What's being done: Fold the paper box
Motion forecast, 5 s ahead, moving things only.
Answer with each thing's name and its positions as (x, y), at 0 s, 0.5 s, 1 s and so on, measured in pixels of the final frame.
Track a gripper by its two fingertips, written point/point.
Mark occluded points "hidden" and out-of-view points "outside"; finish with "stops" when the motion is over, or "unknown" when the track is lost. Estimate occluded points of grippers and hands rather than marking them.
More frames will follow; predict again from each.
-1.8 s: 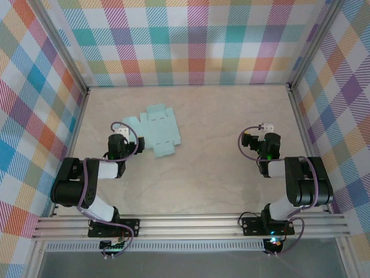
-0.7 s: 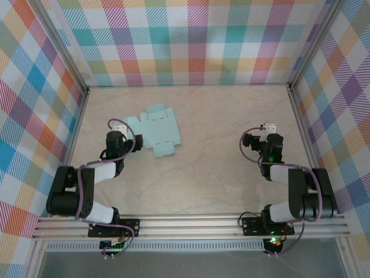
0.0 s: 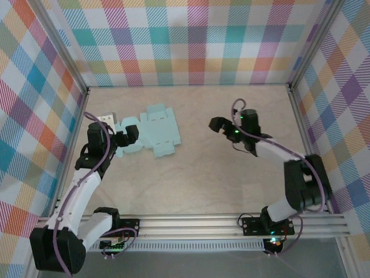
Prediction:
light blue paper box: (150, 131) (150, 131) (150, 131) (163, 140) (184, 153) (189, 154) (190, 154) (190, 153) (190, 153) (189, 151) (187, 151)
robot's left gripper: (113, 131)/(133, 127) (108, 142)/(129, 138) (109, 144)/(130, 141) (117, 144)/(136, 140) (147, 143)/(165, 143) (162, 147)/(179, 145) (160, 158)/(177, 156) (160, 157)/(177, 155) (160, 157)/(176, 155) (157, 151)/(175, 151) (176, 120)/(188, 124)
robot's right gripper: (210, 124)/(222, 131) (177, 133)/(185, 141) (174, 137)/(177, 140) (184, 140)/(184, 140) (217, 158)/(218, 158) (214, 138)/(228, 140) (211, 138)/(222, 140) (211, 143)/(217, 144) (213, 148)/(217, 149) (215, 145)/(215, 145) (210, 132)/(210, 132)

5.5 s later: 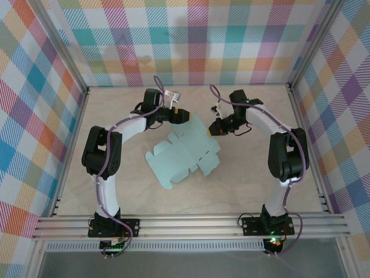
light blue paper box: (184, 151) (185, 152) (185, 153) (184, 152) (185, 150) (187, 149) (189, 147) (190, 149) (190, 150) (194, 152) (197, 153)
robot's left gripper: (185, 114)/(191, 116) (191, 117)/(192, 117) (193, 120)/(193, 120) (201, 127)/(201, 127) (204, 127)/(204, 127) (184, 114)/(194, 119) (166, 126)/(176, 130) (173, 132)/(177, 134) (177, 135)/(177, 135) (184, 141)/(184, 141) (194, 147)/(194, 147)
robot's right gripper: (208, 135)/(208, 135) (208, 136)/(208, 136) (209, 137)/(209, 137) (209, 135)/(209, 135) (210, 135)/(210, 135) (211, 132)/(211, 132) (213, 129)/(213, 129) stops

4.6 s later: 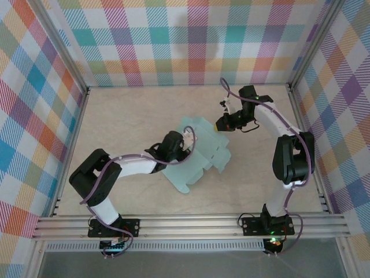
light blue paper box: (195, 153) (198, 153) (194, 151) (199, 153) (197, 151) (195, 150) (195, 151) (194, 154) (193, 156) (193, 159) (192, 162)
robot's left gripper: (187, 143)/(187, 143) (193, 146)/(193, 146) (187, 139)/(187, 139) (194, 147)/(194, 147) (194, 143)/(194, 143) (182, 136)/(191, 141) (180, 116)/(189, 120) (162, 118)/(174, 120) (161, 120)/(173, 122) (183, 121)/(189, 126) (188, 130)/(192, 133)
robot's right gripper: (215, 130)/(215, 130) (215, 130)/(215, 130) (214, 128)/(214, 128) (214, 129)/(214, 129) (214, 128)/(214, 128) (215, 128)/(215, 128) (217, 131)/(217, 131) (214, 132)/(214, 132) (213, 135)/(213, 135) (210, 137)/(210, 137) (210, 139)/(210, 139)

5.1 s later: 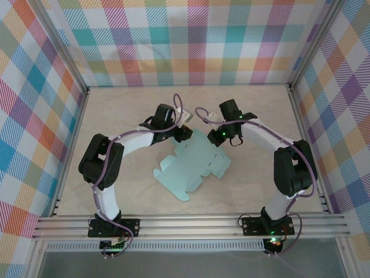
light blue paper box: (191, 162) (191, 163) (191, 165) (191, 165) (192, 164) (193, 163) (194, 162) (194, 159) (193, 151) (193, 145) (193, 145)
robot's left gripper: (189, 130)/(192, 132) (192, 131)/(192, 131) (190, 133)/(190, 133) (190, 133)/(190, 133) (190, 133)/(190, 133) (190, 133)/(190, 133) (186, 129)/(192, 134) (160, 117)/(170, 120) (146, 120)/(157, 120) (141, 118)/(154, 117) (141, 119)/(154, 118)
robot's right gripper: (209, 139)/(209, 139) (209, 139)/(210, 139) (209, 140)/(215, 135) (210, 143)/(213, 139) (211, 143)/(212, 142) (212, 145)/(212, 144) (213, 144)/(213, 144) (214, 141)/(214, 141) (209, 132)/(209, 132) (202, 126)/(202, 126) (197, 127)/(197, 127)

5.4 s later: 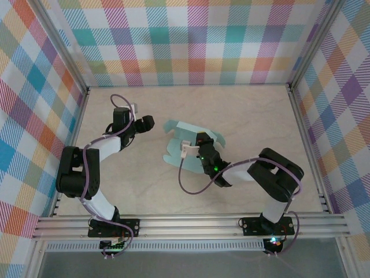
light blue paper box: (193, 146) (190, 152) (190, 155) (189, 158) stops
robot's left gripper: (139, 123)/(151, 120) (139, 127)/(152, 124) (141, 129)/(153, 126) (143, 131)/(155, 127) (145, 132)/(157, 128) (152, 133)/(159, 130) (159, 140)/(164, 138) (163, 145)/(168, 145) (152, 144)/(160, 143) (158, 157)/(162, 156) (163, 164)/(166, 163)
robot's right gripper: (200, 133)/(200, 133) (196, 143)/(196, 143) (199, 141)/(199, 141) (199, 147)/(199, 147) (195, 145)/(195, 145) (195, 144)/(195, 144) (195, 143)/(195, 143) (195, 143)/(195, 143) (196, 143)/(196, 143) (197, 142)/(197, 142) (199, 140)/(199, 140)

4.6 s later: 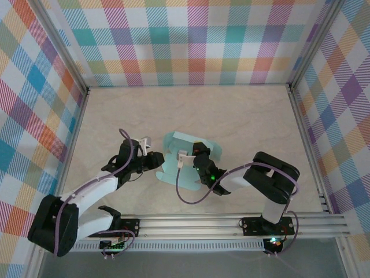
light blue paper box: (187, 160) (188, 159) (188, 158) (189, 158) (193, 161) stops
robot's left gripper: (161, 158)/(164, 158) (164, 165)/(166, 164) (164, 161)/(165, 161) (162, 160)/(164, 159) (156, 155)/(160, 152) (162, 134)/(165, 133) (177, 138)/(178, 138) (175, 146)/(177, 146) (176, 144)/(179, 144) (178, 144)/(181, 145) (177, 147)/(181, 148)
robot's right gripper: (197, 142)/(197, 142) (200, 141)/(200, 141) (201, 140)/(201, 140) (201, 142)/(201, 142) (203, 142)/(203, 142) stops

